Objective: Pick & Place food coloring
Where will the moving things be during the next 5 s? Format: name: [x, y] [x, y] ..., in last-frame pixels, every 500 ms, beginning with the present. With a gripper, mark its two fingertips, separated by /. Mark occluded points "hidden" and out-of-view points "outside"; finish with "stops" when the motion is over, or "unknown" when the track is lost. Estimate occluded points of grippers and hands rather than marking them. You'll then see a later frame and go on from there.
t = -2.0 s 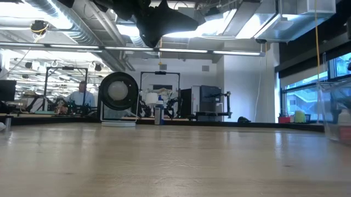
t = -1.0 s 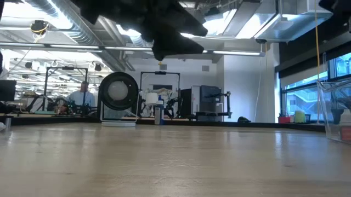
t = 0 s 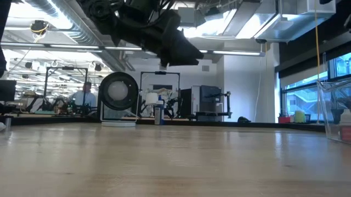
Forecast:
red food coloring bottle: hidden hidden hidden hidden hidden hidden hidden hidden hidden [303, 21] [272, 38]
robot's left gripper: [199, 63]/[203, 57] [199, 62]/[203, 59] [199, 63]/[203, 58] [197, 68]/[201, 63] [195, 71]/[199, 66] [196, 71]/[200, 65] [196, 71]/[200, 65] [196, 71]/[200, 65] [196, 71]/[200, 65] [199, 65]/[203, 58] [201, 60]/[204, 51]
robot's right gripper: outside outside outside outside outside outside outside outside outside [269, 4]/[272, 9] [246, 43]/[251, 42]

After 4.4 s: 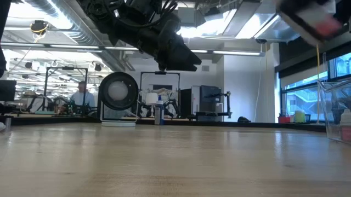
red food coloring bottle: [309, 18] [278, 35] [248, 52] [231, 64] [233, 70] [231, 79] [229, 93] [229, 108] [218, 110] stops
robot's left gripper: [196, 69]/[201, 63] [201, 60]/[204, 51] [201, 60]/[204, 51] [201, 59]/[204, 50] [201, 58]/[205, 50] [202, 57]/[205, 50] [205, 52]/[206, 46] [207, 48]/[208, 42] [204, 55]/[205, 49] [198, 67]/[198, 61] [199, 65]/[199, 59]
robot's right gripper: [294, 15]/[296, 20] [241, 31]/[247, 31] [249, 62]/[254, 62] [225, 56]/[226, 58] [229, 74]/[230, 75] [228, 84]/[228, 84] [225, 94]/[226, 94] [227, 110]/[228, 110] [211, 97]/[214, 98] [209, 82]/[212, 86] [205, 61]/[208, 67]

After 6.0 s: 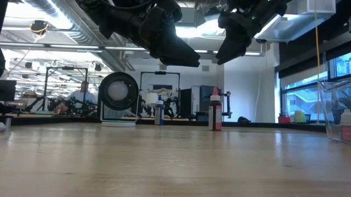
red food coloring bottle: [215, 110] [215, 110] [215, 110] [219, 102] [252, 60] [293, 15] hidden hidden hidden hidden hidden
robot's right gripper: [217, 58]/[218, 64] [216, 79]/[215, 81] [214, 98]/[214, 99] [214, 100]/[213, 100] [241, 50]/[241, 55] [327, 2]/[325, 14] outside outside outside outside outside

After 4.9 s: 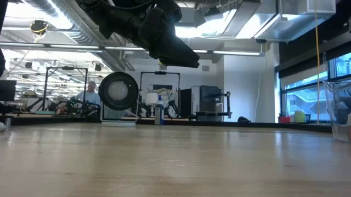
robot's left gripper: [198, 66]/[198, 60] [198, 66]/[198, 60] [198, 67]/[198, 61] [183, 76]/[184, 74] [144, 80]/[143, 74] [77, 97]/[70, 98] [54, 106]/[43, 107] [5, 121]/outside outside [11, 131]/[3, 133] [10, 131]/[6, 132]
robot's right gripper: outside outside outside [306, 37]/[308, 38] [220, 15]/[210, 26] [163, 40]/[158, 46] [161, 44]/[154, 56] [164, 50]/[157, 63] [168, 57]/[161, 69] [175, 67]/[166, 78] [176, 68]/[167, 79]

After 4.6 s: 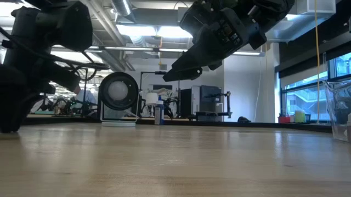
small white bottle: hidden hidden hidden hidden hidden [1, 126] [30, 123] [99, 88] [163, 52] [166, 49] hidden
robot's left gripper: [13, 132]/[7, 134] [10, 131]/[6, 132] [2, 130]/outside [0, 126]/outside outside outside [17, 127]/[10, 129] [154, 63]/[152, 60] [169, 46]/[168, 44] [173, 39]/[171, 36] [172, 42]/[171, 38]
robot's right gripper: [175, 67]/[166, 78] [176, 69]/[167, 79] [176, 69]/[167, 79] [181, 76]/[172, 86] [182, 76]/[172, 86] [187, 82]/[177, 92] [187, 82]/[177, 91] [172, 55]/[162, 67] [163, 40]/[155, 55] [160, 43]/[156, 51] [169, 54]/[167, 58]

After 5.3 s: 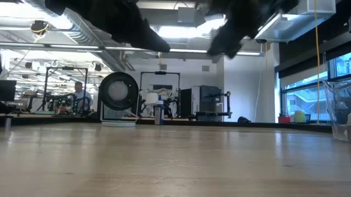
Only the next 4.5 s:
robot's left gripper: [170, 51]/[168, 49] [170, 57]/[170, 57] [170, 61]/[172, 61] [170, 61]/[172, 61] [170, 61]/[171, 62] [168, 62]/[171, 63] [175, 58]/[179, 57] [177, 53]/[181, 52] [164, 64]/[171, 62] [159, 70]/[167, 68]
robot's right gripper: [212, 48]/[209, 54] outside/[346, 28] outside outside outside [325, 17]/[313, 28] outside/[277, 7] [260, 26]/[252, 32] [253, 35]/[247, 40] [241, 50]/[236, 55]

